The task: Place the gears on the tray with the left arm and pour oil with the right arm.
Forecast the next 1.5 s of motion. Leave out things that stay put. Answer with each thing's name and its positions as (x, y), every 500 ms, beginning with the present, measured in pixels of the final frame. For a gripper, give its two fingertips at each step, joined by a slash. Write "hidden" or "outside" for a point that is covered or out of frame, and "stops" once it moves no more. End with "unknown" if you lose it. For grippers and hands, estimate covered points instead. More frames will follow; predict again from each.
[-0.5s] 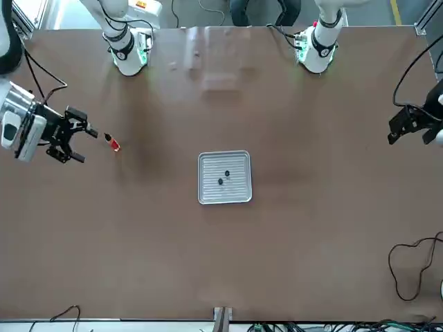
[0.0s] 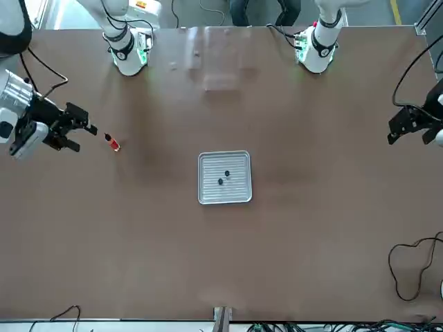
left gripper: (97, 131)/(79, 149) (86, 122)/(62, 132) (71, 115)/(45, 123) (66, 114)/(39, 120)
right gripper: (390, 143)/(425, 143) (389, 141)/(423, 141) (386, 137)/(419, 136) (385, 136)/(418, 134)

